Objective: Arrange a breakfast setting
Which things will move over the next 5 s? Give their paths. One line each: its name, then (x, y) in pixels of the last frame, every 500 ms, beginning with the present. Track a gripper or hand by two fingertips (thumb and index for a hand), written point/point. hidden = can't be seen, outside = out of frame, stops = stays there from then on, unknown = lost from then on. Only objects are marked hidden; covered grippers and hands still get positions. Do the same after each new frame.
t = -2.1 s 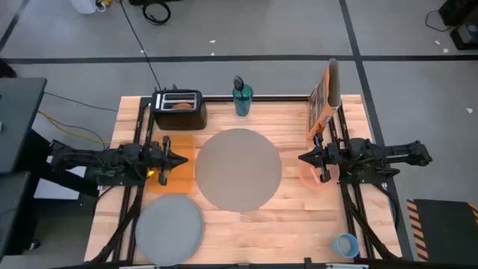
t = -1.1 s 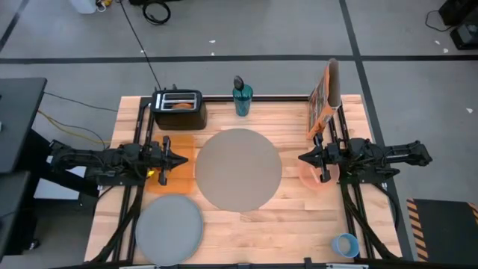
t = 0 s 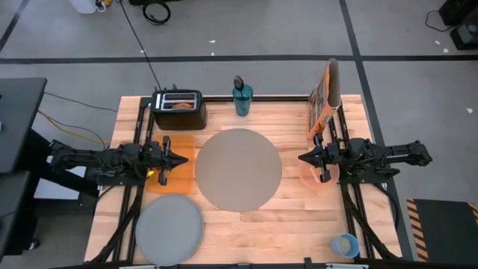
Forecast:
gray plate: (170, 229) (170, 229) (170, 229) (170, 229) (170, 229) (173, 228) (178, 227) (182, 228) (200, 226) (214, 219) (218, 211)
robot's left gripper: (188, 160)/(188, 160) (183, 168)/(183, 169) (208, 206)/(208, 206) (203, 259)/(203, 259) outside (183, 257)/(186, 265) (184, 256)/(186, 261) (185, 264)/(185, 265) outside (211, 246)/(211, 247) (216, 236)/(215, 241)

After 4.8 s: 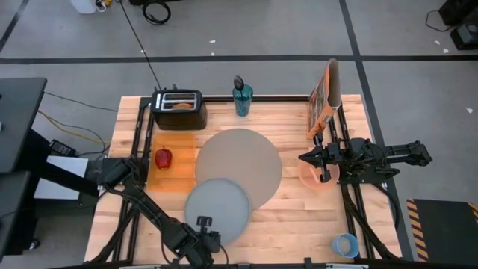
translucent pink bowl: (318, 171) (318, 171) (318, 171) (318, 171) (318, 171) (319, 171) (319, 171) (297, 164) (264, 158) (244, 155) (242, 153)
robot's left gripper: (212, 242)/(212, 244) (219, 234)/(218, 241) (238, 225)/(237, 232) (241, 214)/(240, 221) (238, 213)/(237, 220) (238, 215)/(237, 222) (237, 216)/(237, 223) (233, 222)/(232, 229) (216, 223)/(214, 231) (217, 218)/(216, 226) (219, 215)/(217, 223)
robot's right gripper: (298, 157)/(298, 156) (298, 157)/(298, 156) (299, 155)/(299, 155) (297, 152)/(297, 152) (294, 172)/(294, 172) (299, 179)/(304, 174) (300, 179)/(304, 175) (292, 182)/(292, 181) (256, 180)/(255, 179) (254, 175)/(253, 174) (249, 173)/(248, 169)

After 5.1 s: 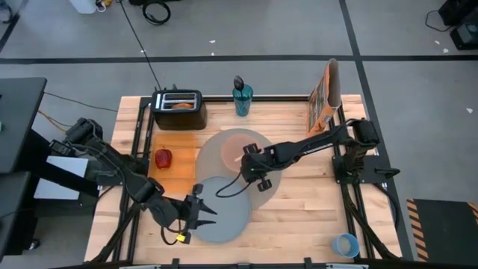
red apple: (164, 158) (164, 158) hidden (164, 158) (164, 159) (164, 163) (163, 165) (163, 166) (164, 166) (169, 167) (169, 168)
robot's left gripper: (216, 214)/(215, 222) (185, 169)/(188, 175) (163, 151)/(175, 157) (156, 147)/(171, 150) (157, 148)/(172, 150) (169, 153)/(183, 157) (160, 157)/(172, 165) (161, 154)/(172, 163) (164, 159)/(174, 168) (169, 160)/(180, 169) (169, 162)/(179, 171)
robot's right gripper: (249, 173)/(247, 167) (248, 177)/(248, 165) (249, 184)/(249, 171) (250, 185)/(249, 172) (250, 185)/(249, 172) (250, 185)/(249, 172) (250, 184)/(249, 171) (253, 184)/(252, 171) stops

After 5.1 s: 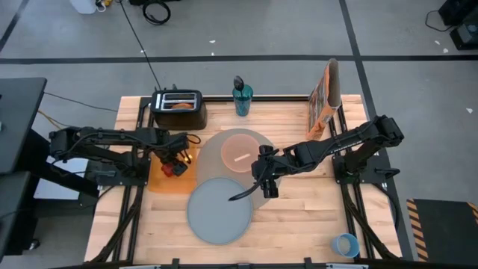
red apple: (169, 168) (168, 161) (183, 161) (211, 172) (215, 161) (216, 158) (214, 160) (214, 159) (214, 156) (214, 137) (210, 134)
robot's left gripper: (169, 160)/(179, 171) (166, 158)/(174, 170) (192, 142)/(197, 157) (214, 172)/(216, 191) (212, 145)/(222, 157) (212, 154)/(221, 169) (210, 154)/(219, 171) (209, 154)/(218, 170) (202, 148)/(214, 165) (181, 150)/(192, 169) (181, 155)/(191, 176)
robot's right gripper: (255, 183)/(254, 169) (256, 183)/(254, 168) (262, 183)/(260, 168) (254, 204)/(253, 188) (250, 200)/(251, 184) (226, 163)/(228, 151) (214, 164)/(215, 154) (212, 158)/(213, 154) (213, 152)/(213, 151) (211, 130)/(212, 130) (204, 131)/(204, 131)

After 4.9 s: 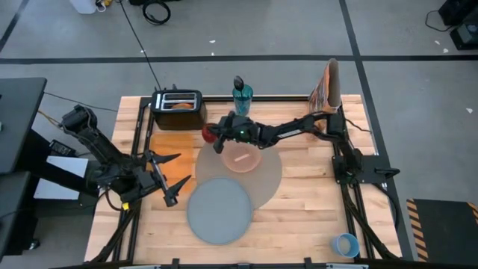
red apple: (211, 133) (208, 137) (207, 144) stops
human hand: outside outside outside outside outside outside (262, 252)/(275, 237) (256, 256)/(271, 240) (253, 257)/(270, 242) (253, 256)/(273, 242) (254, 254)/(276, 239)
robot's right gripper: (207, 129)/(207, 128) (204, 134)/(204, 134) (203, 141)/(204, 140) (203, 141)/(205, 136) (223, 106)/(226, 100) (236, 86)/(240, 81) (235, 85)/(240, 77) (235, 85)/(240, 77) (231, 84)/(242, 73) (232, 82)/(244, 73) (235, 81)/(247, 72)

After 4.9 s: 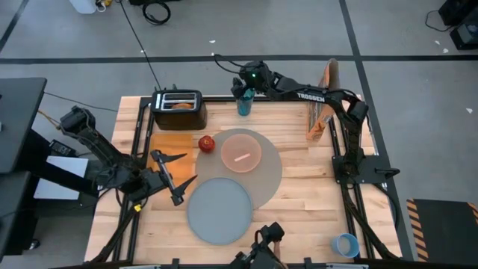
metal spoon: (241, 93) (242, 93) (242, 93) (243, 93) (243, 93) (243, 91) (244, 86) (244, 92) (245, 124) (250, 168) (256, 197)
human hand: (255, 254)/(277, 240) (251, 252)/(273, 237) (245, 248)/(270, 234) (244, 248)/(268, 236) (245, 250)/(265, 241) (249, 256)/(265, 247) (254, 263)/(267, 253) outside outside outside outside
robot's left gripper: (188, 154)/(198, 175) (188, 153)/(198, 173) (189, 154)/(198, 175) (189, 155)/(199, 175) (189, 155)/(199, 176) (189, 155)/(199, 176) (189, 155)/(199, 176) (191, 157)/(200, 178) (197, 168)/(201, 191) (210, 187)/(207, 210) (236, 190)/(232, 210)
robot's right gripper: (235, 81)/(247, 72) (228, 78)/(240, 68) (229, 84)/(241, 74) (230, 84)/(242, 75) (231, 83)/(240, 77) (232, 82)/(239, 78) (232, 78)/(239, 73) (229, 76)/(236, 69) (232, 107)/(237, 97) (240, 181)/(238, 169) (258, 209)/(250, 196)

